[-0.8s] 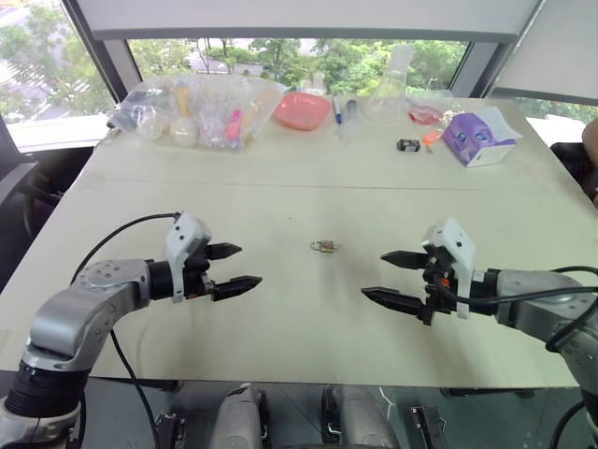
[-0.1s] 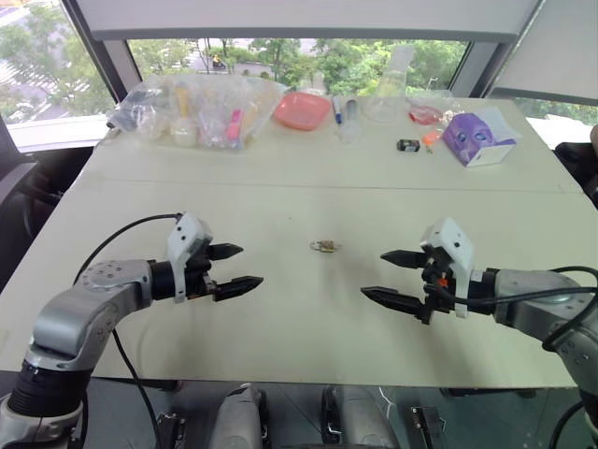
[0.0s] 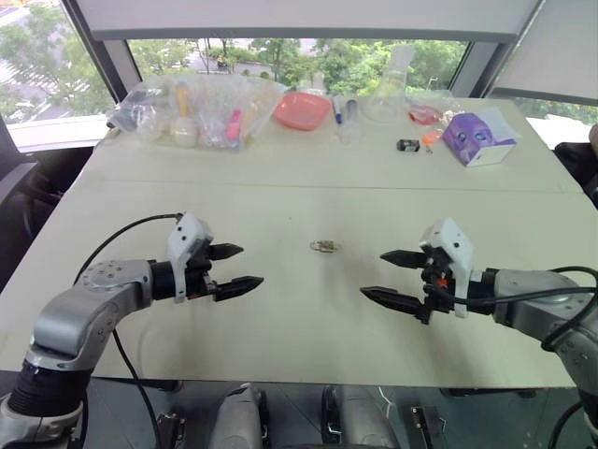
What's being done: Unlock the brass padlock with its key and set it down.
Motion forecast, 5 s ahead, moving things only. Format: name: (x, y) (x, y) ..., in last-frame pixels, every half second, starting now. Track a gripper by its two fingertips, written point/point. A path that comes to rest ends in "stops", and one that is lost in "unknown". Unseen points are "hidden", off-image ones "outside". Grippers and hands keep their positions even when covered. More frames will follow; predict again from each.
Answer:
brass padlock: (323, 246) (324, 246) (325, 246) (329, 249) (328, 239) (326, 226) (325, 217) (328, 216) (328, 195) (324, 187) (320, 184)
small metal key: (337, 247) (338, 247) (339, 247) (344, 251) (343, 239) (342, 224) (342, 213) (344, 213) (347, 191) (341, 182) (335, 180)
left gripper: (245, 249)/(264, 279) (292, 235)/(300, 267) (327, 228)/(328, 261) (336, 241)/(337, 259) (336, 232)/(337, 248) (333, 219)/(334, 236) (334, 210)/(335, 226) (337, 208)/(338, 225) (337, 184)/(339, 202) (332, 175)/(334, 194) (327, 170)/(327, 190)
right gripper: (379, 256)/(360, 289) (380, 249)/(356, 277) (385, 240)/(354, 265) (387, 243)/(355, 264) (374, 235)/(348, 249) (357, 224)/(340, 231) (344, 217)/(333, 217) (342, 214)/(340, 212) (343, 192)/(341, 190) (339, 183)/(338, 181) (333, 181)/(332, 176)

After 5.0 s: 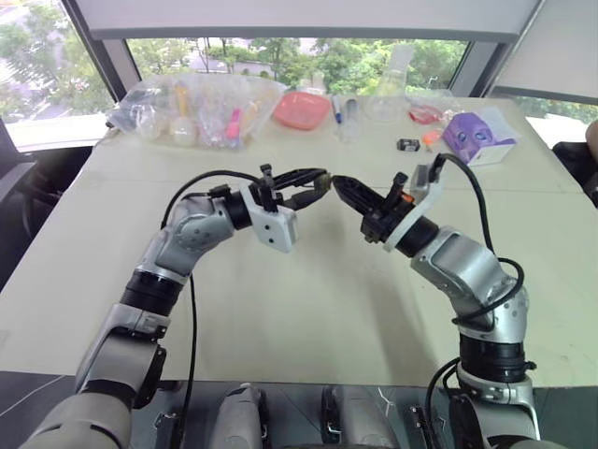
brass padlock: (320, 184) (325, 188) (332, 194) (337, 200) (342, 197) (339, 195) (334, 198) (332, 201) (347, 203) (332, 227) (335, 232)
small metal key: (335, 180) (343, 185) (352, 192) hidden hidden hidden hidden hidden hidden hidden (348, 236)
left gripper: (327, 170)/(327, 190) (334, 176)/(333, 197) (343, 183)/(340, 205) (346, 186)/(343, 215) (309, 158)/(324, 198) (307, 159)/(326, 200) (317, 156)/(333, 197) (309, 142)/(332, 181) (268, 181)/(291, 210) (257, 213)/(280, 239) (251, 225)/(277, 249)
right gripper: (333, 181)/(332, 176) (343, 188)/(331, 187) (350, 194)/(329, 196) (345, 198)/(332, 199) (346, 195)/(338, 195) (342, 195)/(335, 194) (337, 197)/(329, 198) (334, 202)/(327, 204) (348, 203)/(342, 204) (335, 226)/(331, 226) (389, 248)/(363, 253)

